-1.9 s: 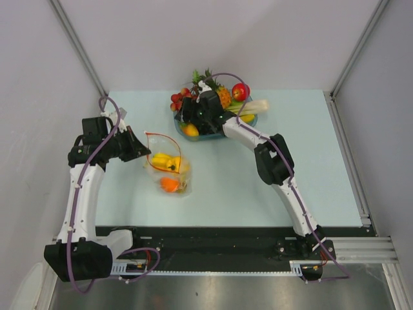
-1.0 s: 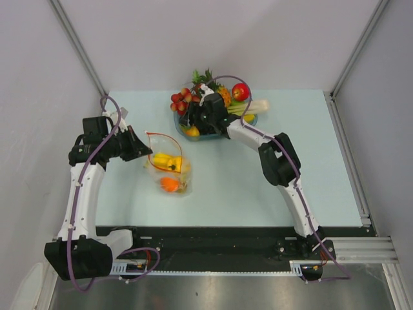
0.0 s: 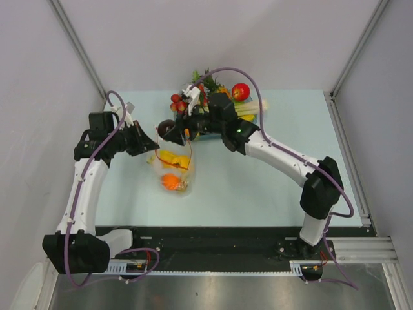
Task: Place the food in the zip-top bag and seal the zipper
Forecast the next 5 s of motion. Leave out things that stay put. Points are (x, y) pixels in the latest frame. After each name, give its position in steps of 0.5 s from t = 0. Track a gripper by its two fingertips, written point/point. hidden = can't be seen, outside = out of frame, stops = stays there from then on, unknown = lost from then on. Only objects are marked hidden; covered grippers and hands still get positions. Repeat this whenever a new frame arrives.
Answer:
clear zip-top bag with red zipper: (172, 164) (175, 161) (175, 160) (174, 160) (174, 160) (173, 160) (173, 160) (176, 159) (178, 158) stops
dark purple round fruit: (166, 129) (174, 149) (176, 148) (176, 148) (176, 149) (177, 149) (177, 149) (179, 149) (181, 149) stops
red apple: (241, 92) (241, 92) (241, 92) (241, 92) (240, 91) (240, 91) (240, 86) (232, 83) (195, 113) (178, 144) (170, 164)
left gripper: (159, 148)/(159, 146) (159, 146)/(159, 144) (159, 144)/(159, 142) (159, 144)/(159, 142) (159, 143)/(159, 142) (159, 143)/(159, 141) (161, 143)/(161, 141) (165, 143)/(165, 141) stops
right gripper: (162, 135)/(177, 143) (171, 133)/(187, 138) (220, 89)/(233, 96) (233, 87)/(245, 93) (235, 94)/(244, 98) (235, 95)/(244, 99) (237, 90)/(246, 95) (230, 88)/(243, 95) (198, 120)/(208, 111) (185, 139)/(200, 137) (193, 137)/(207, 138)

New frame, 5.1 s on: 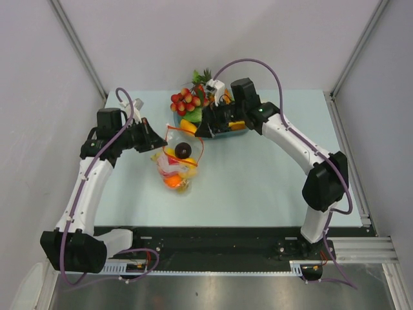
clear zip-top bag with red zipper: (179, 158) (183, 162) (215, 170) stops
dark purple round fruit: (183, 150) (185, 152) (214, 157) (216, 156) (215, 157) (214, 158) (207, 160) (208, 163) stops
red apple: (168, 166) (174, 171) (208, 177) (209, 176) (208, 177) (211, 178) (216, 176) (216, 179) stops
yellow bananas: (167, 158) (168, 161) (203, 169) (204, 169) (203, 170) (203, 171) (197, 176) (197, 178) stops
orange: (173, 179) (179, 183) (219, 185) (220, 185) (220, 185) (222, 185) (219, 184) (219, 185) stops
yellow bell pepper: (188, 167) (192, 168) (226, 169) (228, 168) (227, 168) (229, 168) (225, 164) (225, 167) stops
left gripper: (167, 144)/(167, 142) (175, 153)/(175, 151) (187, 167)/(189, 164) (172, 167)/(176, 164) (187, 162)/(184, 147) (191, 159)/(190, 154) (196, 157)/(196, 154) (195, 160)/(195, 158) (195, 161)/(195, 159) (195, 160)/(195, 157) (197, 163)/(195, 154)
right gripper: (196, 135)/(208, 136) (196, 145)/(199, 145) (220, 155)/(222, 155) (223, 154)/(226, 154) (221, 154)/(224, 154) (221, 153)/(224, 153) (219, 143)/(236, 143) (199, 156)/(217, 157) (193, 154)/(197, 155) (202, 154)/(205, 156) (197, 154)/(200, 156)

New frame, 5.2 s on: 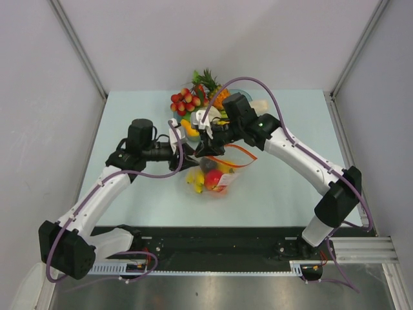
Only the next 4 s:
clear zip-top bag with red zipper: (217, 170) (215, 170) (212, 170) (212, 166) (212, 165) (217, 177) (217, 178) (216, 170) (216, 170)
red apple: (215, 180) (211, 180) (209, 177) (209, 173) (210, 173) (216, 178) (216, 168) (212, 156) (212, 156)
yellow bananas: (196, 180) (194, 177) (192, 177) (192, 173) (193, 173) (204, 184) (209, 187) (210, 180) (210, 180)
orange: (218, 187) (215, 186) (213, 184) (214, 181) (217, 179) (227, 187) (229, 186) (225, 172) (225, 172)
left gripper: (198, 164)/(196, 153) (196, 159)/(196, 156) (191, 156)/(191, 154) (187, 153)/(187, 151) (184, 155)/(184, 153) (185, 170)/(185, 168) (185, 172)/(185, 168) (180, 152)/(170, 132) (163, 126)/(151, 101)
right gripper: (196, 154)/(198, 156) (200, 155)/(203, 157) (214, 156)/(216, 157) (234, 156)/(237, 156) (249, 155)/(251, 156) (255, 163)/(257, 164) (246, 163)/(249, 163) (251, 139)/(266, 143) (278, 118)/(292, 125)

